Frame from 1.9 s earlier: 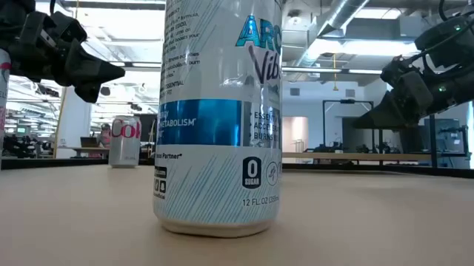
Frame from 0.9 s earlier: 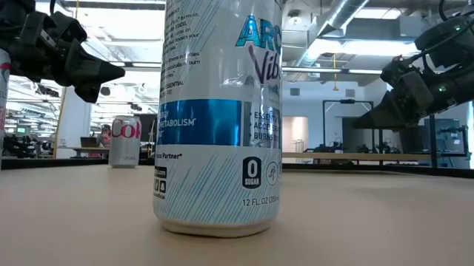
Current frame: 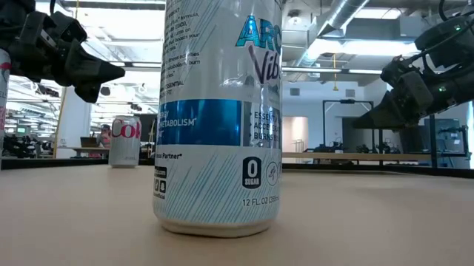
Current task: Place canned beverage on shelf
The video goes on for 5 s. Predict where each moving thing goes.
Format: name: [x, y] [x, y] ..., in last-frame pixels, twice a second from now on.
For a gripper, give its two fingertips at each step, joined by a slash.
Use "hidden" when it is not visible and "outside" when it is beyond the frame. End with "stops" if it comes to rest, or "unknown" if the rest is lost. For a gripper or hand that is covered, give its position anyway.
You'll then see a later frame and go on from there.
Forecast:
silver Diet Coke can: [125, 142] [125, 142] [125, 142] [125, 142] [125, 142] [125, 142] [125, 142] [123, 141] [124, 141] [151, 124] hidden
robot's left gripper: [122, 74]/[122, 74] [125, 68]/[125, 68] [128, 63]/[128, 63] [137, 59]/[137, 59] [139, 77]/[142, 76] [129, 92]/[144, 91] [128, 117]/[144, 117] [120, 126]/[133, 126] [118, 126]/[129, 125] [139, 121]/[149, 114] [218, 71]/[225, 55]
robot's right gripper: [351, 127]/[351, 127] [351, 126]/[351, 127] [348, 118]/[348, 119] [343, 80]/[342, 81] [344, 74]/[343, 75] [346, 90]/[345, 91] stops

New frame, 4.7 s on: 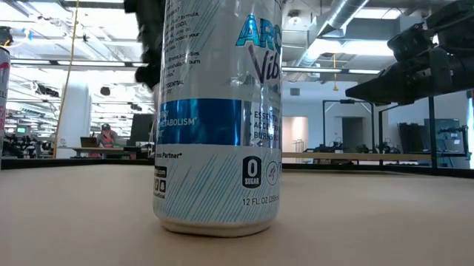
silver Diet Coke can: [169, 113] hidden hidden [286, 114] [279, 117] hidden hidden hidden hidden hidden hidden
robot's left gripper: [167, 101]/[177, 91] [250, 56]/[257, 40] [268, 73]/[275, 66] [271, 93]/[277, 89] [268, 106]/[273, 102] [264, 107]/[270, 104] [265, 106]/[272, 103] [272, 84]/[279, 79] [234, 50]/[238, 41] [175, 41]/[179, 35] [145, 20]/[146, 18]
robot's right gripper: [345, 93]/[344, 94] [345, 94]/[344, 95] [346, 96]/[345, 97] [345, 96]/[344, 97] [345, 97]/[344, 97] [344, 96]/[343, 97] [344, 96]/[343, 96] [335, 75]/[334, 76] [302, 65]/[302, 65] [271, 92]/[271, 92] [268, 104]/[268, 104]

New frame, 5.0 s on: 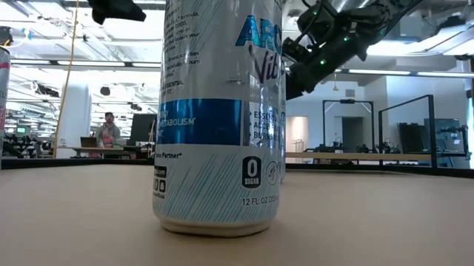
robot's left gripper: [145, 20]/[146, 18] [144, 17]/[144, 17] [144, 19]/[144, 19] [143, 21]/[143, 21] [142, 22]/[142, 22] [144, 23]/[144, 23] [146, 28]/[146, 28] [159, 49]/[159, 49] [199, 88]/[199, 87] [213, 97]/[221, 95] [226, 97]/[234, 94]
robot's right gripper: [268, 104]/[268, 104] [272, 106]/[272, 106] [269, 102]/[269, 102] [265, 112]/[266, 112] [266, 117]/[266, 117] [268, 114]/[268, 114] [266, 112]/[266, 112] [270, 114]/[270, 114] [282, 109]/[283, 109] [307, 111]/[307, 111] [307, 112]/[307, 112]

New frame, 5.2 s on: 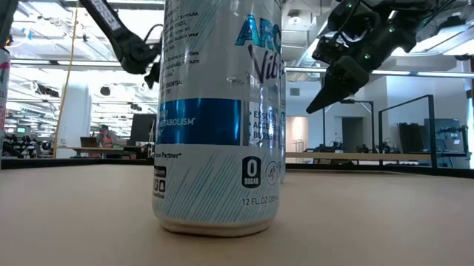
silver Diet Coke can: hidden hidden hidden hidden hidden hidden [281, 78] [276, 115] [273, 127] stops
robot's left gripper: [230, 109]/[238, 107] [225, 123]/[235, 121] [223, 127]/[232, 125] [222, 119]/[229, 117] [212, 63]/[217, 59] [238, 18]/[242, 11] [280, 60]/[286, 58] [276, 91]/[282, 87] [274, 96]/[282, 92] [258, 64]/[265, 58] [223, 82]/[228, 82]
robot's right gripper: [307, 112]/[307, 112] [307, 112]/[307, 112] [306, 111]/[306, 111] [306, 111]/[306, 111] [306, 111]/[306, 111] [309, 113]/[309, 113] [323, 125]/[323, 125] [328, 141]/[328, 141] [327, 140]/[327, 140] [299, 110]/[299, 110] [301, 106]/[301, 106]

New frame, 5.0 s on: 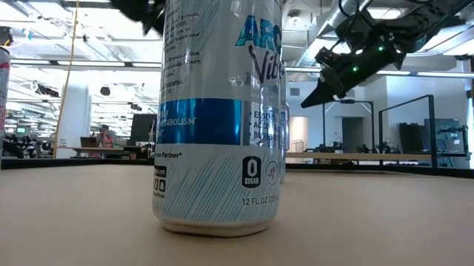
robot's left gripper: [223, 82]/[228, 82] [229, 115]/[229, 115] [248, 125]/[248, 125] [258, 117]/[258, 117] [259, 120]/[259, 120] [258, 123]/[258, 123] [257, 125]/[257, 125] [233, 121]/[233, 121] [191, 82]/[191, 82] outside [150, 16]/[150, 16]
robot's right gripper: [301, 106]/[301, 106] [297, 106]/[297, 106] [290, 127]/[290, 127] [289, 128]/[289, 128] [289, 129]/[289, 129] [295, 134]/[295, 134] [299, 119]/[299, 120] [327, 106]/[327, 107] [342, 24]/[342, 25] [307, 24]/[306, 25] [364, 58]/[364, 59]

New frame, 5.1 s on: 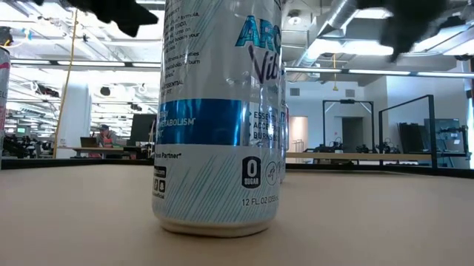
red Coca-Cola can: hidden hidden hidden hidden hidden hidden hidden hidden [445, 123] [387, 91] [353, 85]
robot's left gripper: [158, 21]/[158, 21] [168, 24]/[168, 24] [168, 22]/[168, 22] [168, 21]/[168, 21] [168, 23]/[168, 23] [168, 23]/[168, 23] [167, 28]/[167, 28] stops
robot's right gripper: [397, 61]/[396, 62] outside outside outside outside outside outside outside [450, 101]/[458, 111] [391, 75]/[392, 86] [348, 87]/[341, 88]

